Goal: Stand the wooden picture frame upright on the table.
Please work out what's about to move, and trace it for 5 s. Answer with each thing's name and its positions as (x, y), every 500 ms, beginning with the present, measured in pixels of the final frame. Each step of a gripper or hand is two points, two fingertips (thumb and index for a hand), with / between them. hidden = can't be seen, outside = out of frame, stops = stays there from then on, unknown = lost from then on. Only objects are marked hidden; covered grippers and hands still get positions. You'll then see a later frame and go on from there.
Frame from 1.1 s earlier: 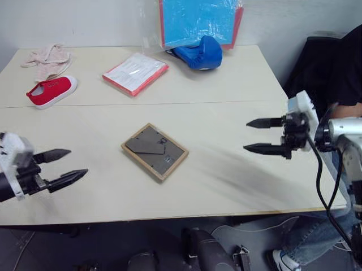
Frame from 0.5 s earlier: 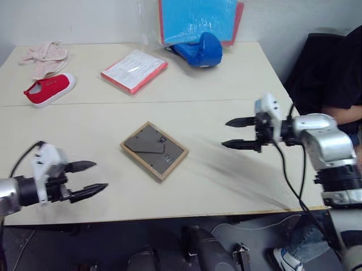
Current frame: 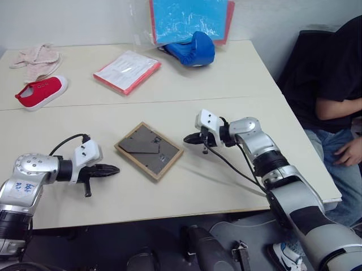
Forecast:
wooden picture frame: (152, 151) (156, 151) (160, 150) (163, 147) (166, 139) (170, 133) (171, 129) (169, 124) (166, 116) (169, 101) (168, 128)
left gripper: (120, 171)/(118, 168) (134, 165)/(130, 164) (145, 164)/(141, 164) (161, 164)/(156, 165) (168, 160)/(163, 162) (169, 157)/(165, 159) (170, 153)/(166, 156) (170, 149)/(166, 153) (152, 152)/(147, 148) (114, 161)/(105, 141) (122, 154)/(111, 133)
right gripper: (183, 140)/(186, 138) (181, 149)/(183, 147) (182, 155)/(184, 153) (183, 158)/(185, 157) (183, 144)/(186, 131) (175, 146)/(184, 121) (173, 140)/(182, 120) (178, 114)/(180, 111) (174, 110)/(176, 111) (172, 125)/(176, 118) (173, 149)/(177, 143)
human hand: (334, 154)/(334, 164) (337, 157)/(336, 167) (340, 159)/(339, 169) (344, 163)/(343, 173) (342, 161)/(341, 171) (340, 159)/(339, 170) (339, 158)/(338, 169) (336, 155)/(335, 166) (334, 154)/(333, 165) (335, 157)/(334, 167) (335, 157)/(335, 167)

